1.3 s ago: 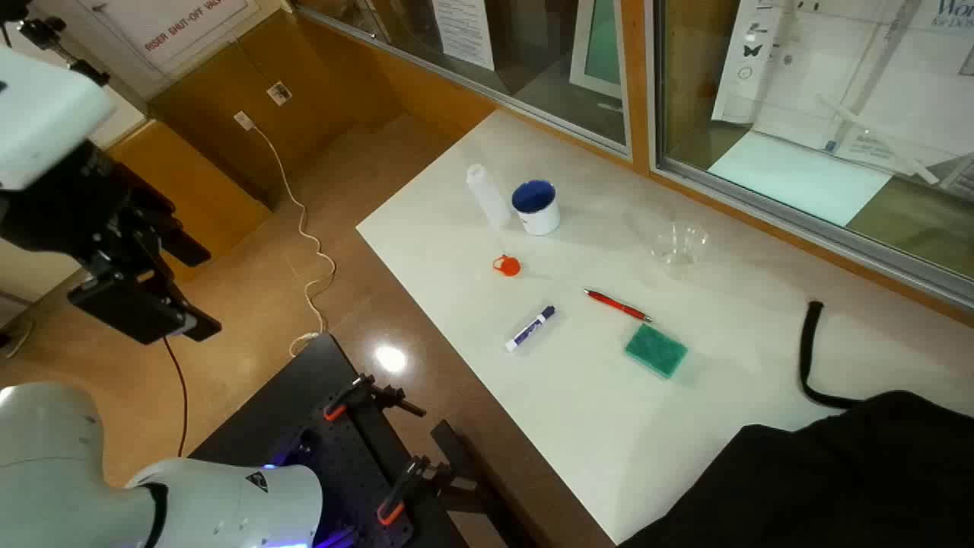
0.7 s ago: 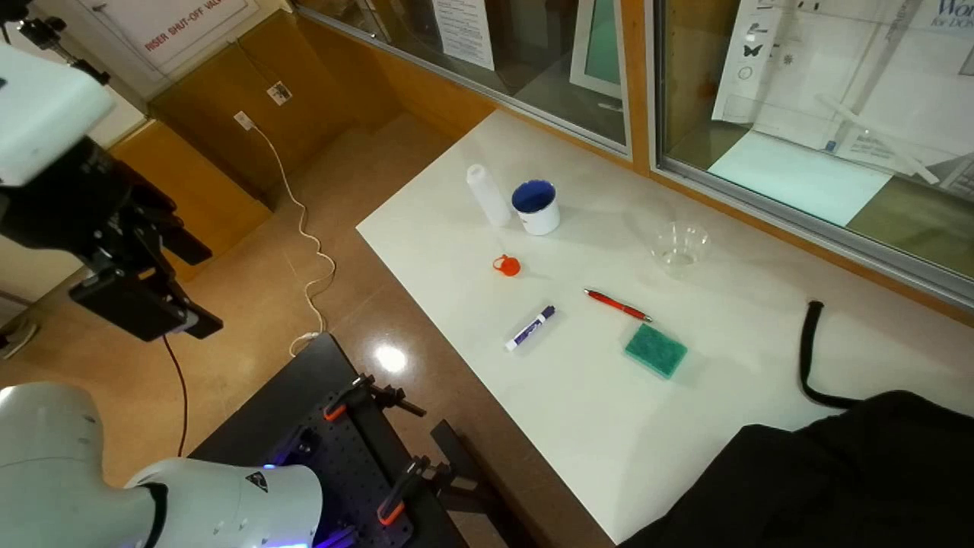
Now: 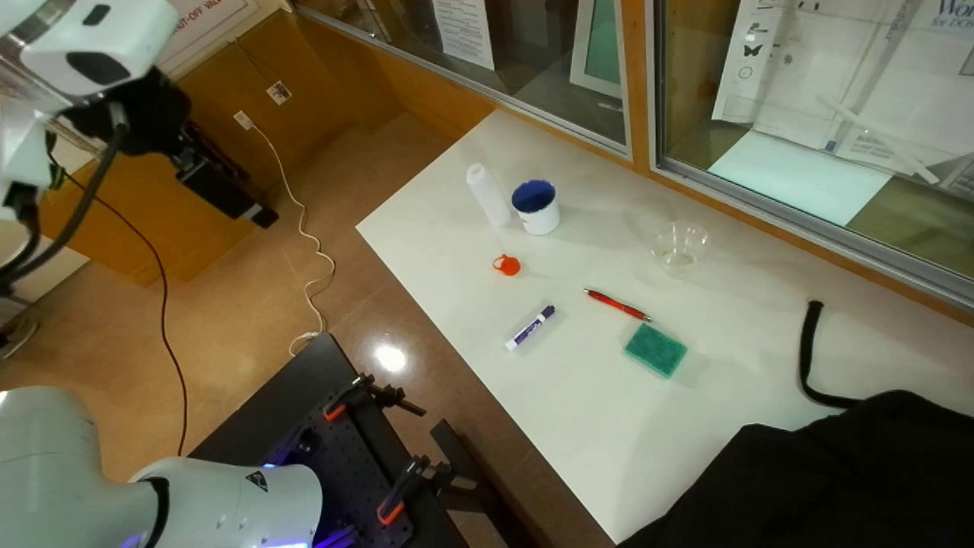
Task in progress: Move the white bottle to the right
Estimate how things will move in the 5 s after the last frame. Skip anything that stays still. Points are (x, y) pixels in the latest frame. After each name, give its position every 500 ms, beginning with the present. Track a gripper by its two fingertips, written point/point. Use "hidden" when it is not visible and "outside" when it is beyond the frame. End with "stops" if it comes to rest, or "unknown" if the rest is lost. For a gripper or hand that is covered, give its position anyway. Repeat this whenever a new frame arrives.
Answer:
gripper: (274, 218)/(246, 181) (322, 173)/(290, 141) (330, 171)/(298, 141) (370, 172)/(341, 139) (413, 168)/(389, 135) (450, 171)/(431, 139) (468, 174)/(453, 143) (478, 181)/(465, 152) (481, 186)/(469, 159) stops

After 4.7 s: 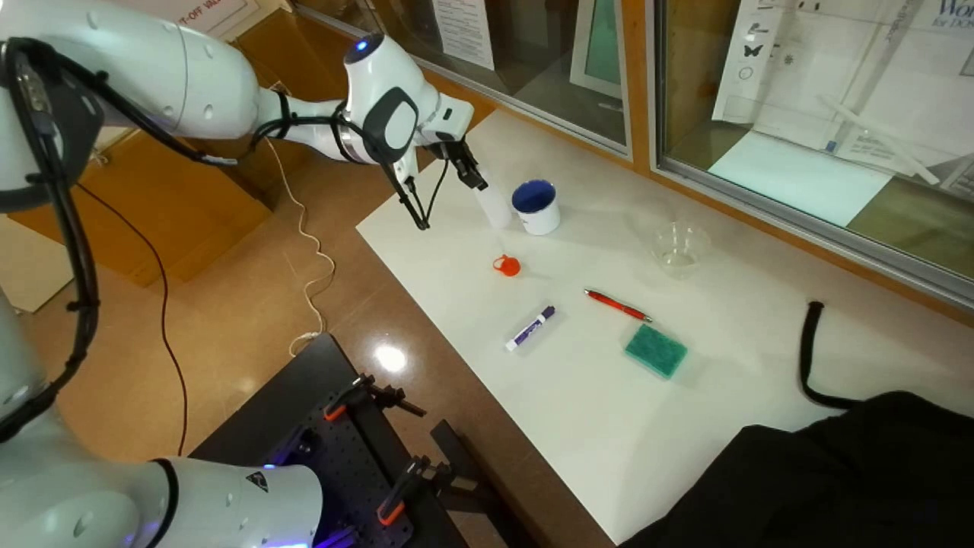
translucent white bottle: (490, 196) (478, 187) (468, 205) (477, 265) (514, 318) (547, 335) (616, 399) (632, 408) stops
gripper: (484, 185)/(477, 169) (471, 172)/(464, 155) (452, 178)/(449, 155) (461, 259)/(467, 227) (497, 323)/(509, 286) (528, 341)/(543, 302) (600, 402)/(624, 365) (616, 411)/(641, 381) (618, 410)/(652, 372) (626, 420)/(675, 366) (552, 402)/(591, 336)

